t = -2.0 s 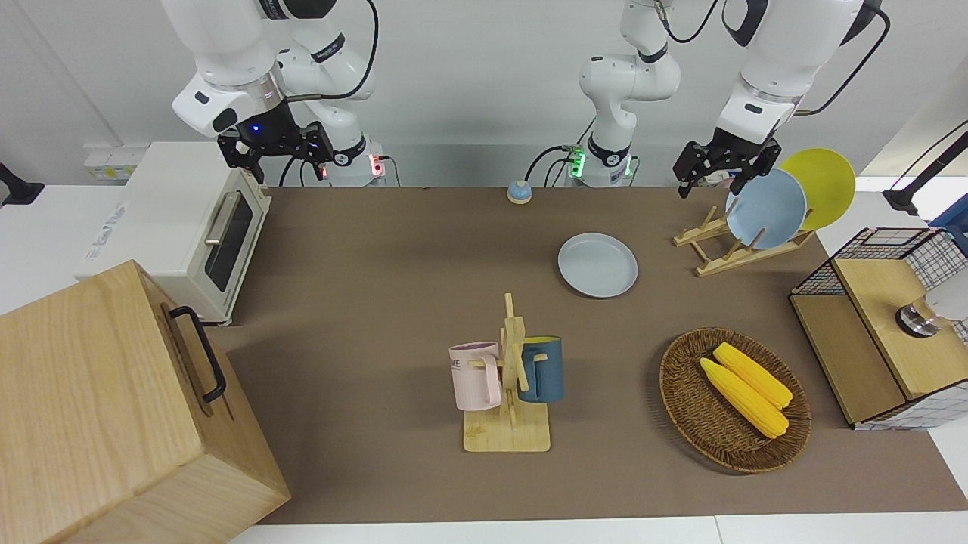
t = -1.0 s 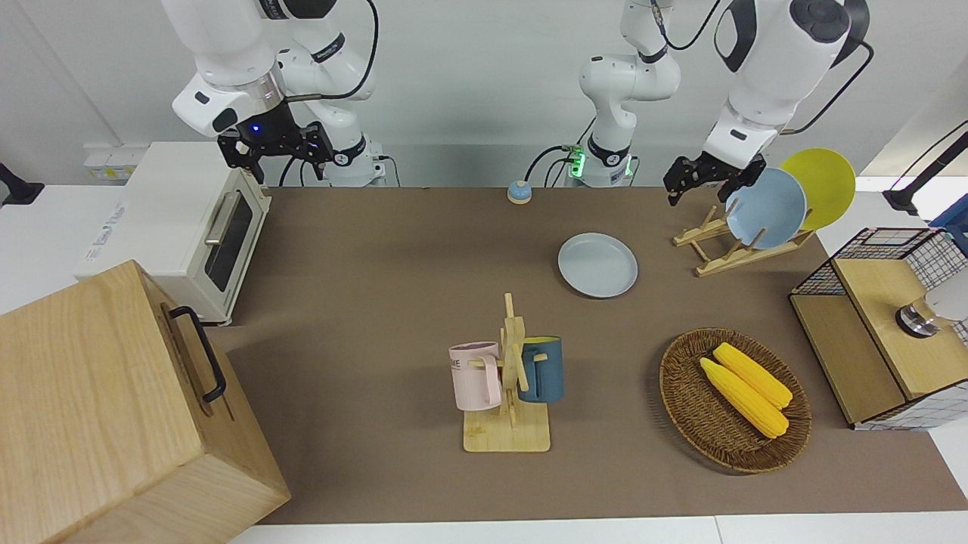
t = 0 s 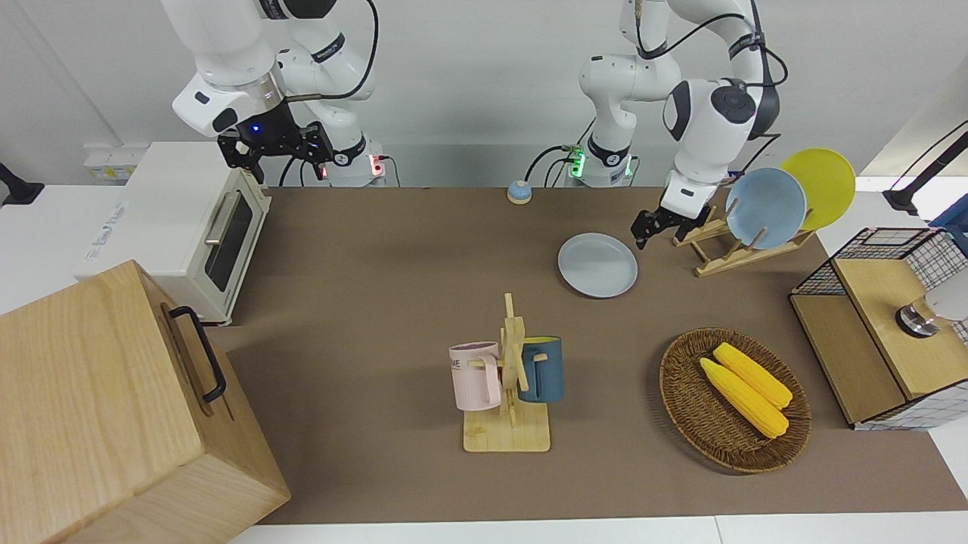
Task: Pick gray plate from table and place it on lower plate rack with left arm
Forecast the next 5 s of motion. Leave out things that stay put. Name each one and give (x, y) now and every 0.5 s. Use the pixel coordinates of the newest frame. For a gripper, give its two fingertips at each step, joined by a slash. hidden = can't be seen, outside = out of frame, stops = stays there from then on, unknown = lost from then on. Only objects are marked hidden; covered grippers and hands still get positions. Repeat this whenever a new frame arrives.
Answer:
gray plate: (597, 264) (597, 264) (597, 264) (597, 265) (596, 266) (596, 267) (596, 267) (606, 249) (623, 226) (662, 203) (714, 185)
right gripper: (640, 248)/(679, 240) (631, 257)/(668, 248) (622, 263)/(656, 254) (620, 265)/(647, 257) (626, 266)/(630, 263) (625, 264)/(629, 263) (625, 264)/(629, 263) (639, 241)/(644, 239) (656, 210)/(660, 209) (687, 175)/(692, 177) (738, 153)/(743, 155)

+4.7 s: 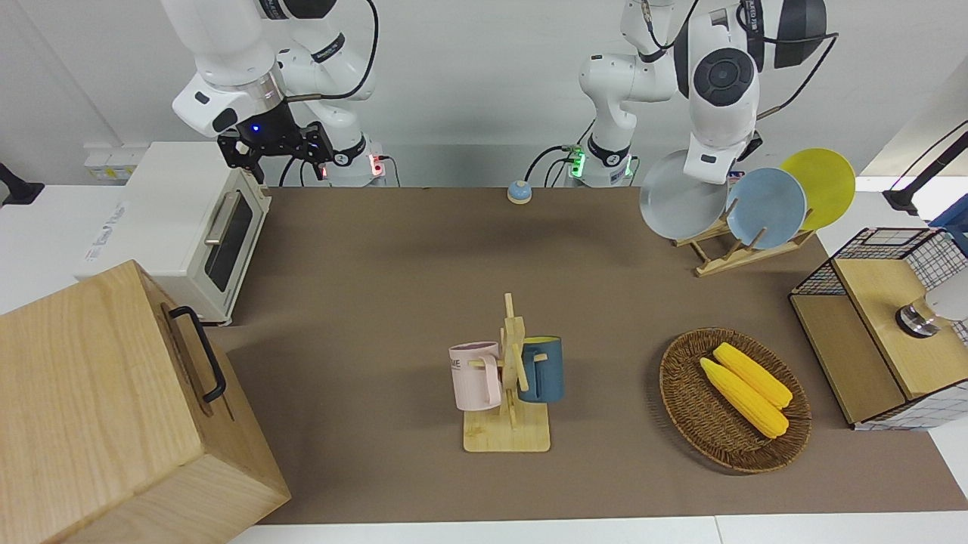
gray plate: (684, 195) (740, 177) (743, 192) (741, 211) (730, 225) (722, 232) stops
right gripper: (711, 163)/(715, 165) (762, 145)/(766, 146) (757, 165)/(762, 167) (749, 187)/(753, 190) (737, 202)/(742, 205) (731, 207)/(736, 210) (723, 203)/(736, 214) (717, 190)/(752, 203) (694, 202)/(740, 205) (695, 205)/(743, 206) (699, 206)/(748, 207)

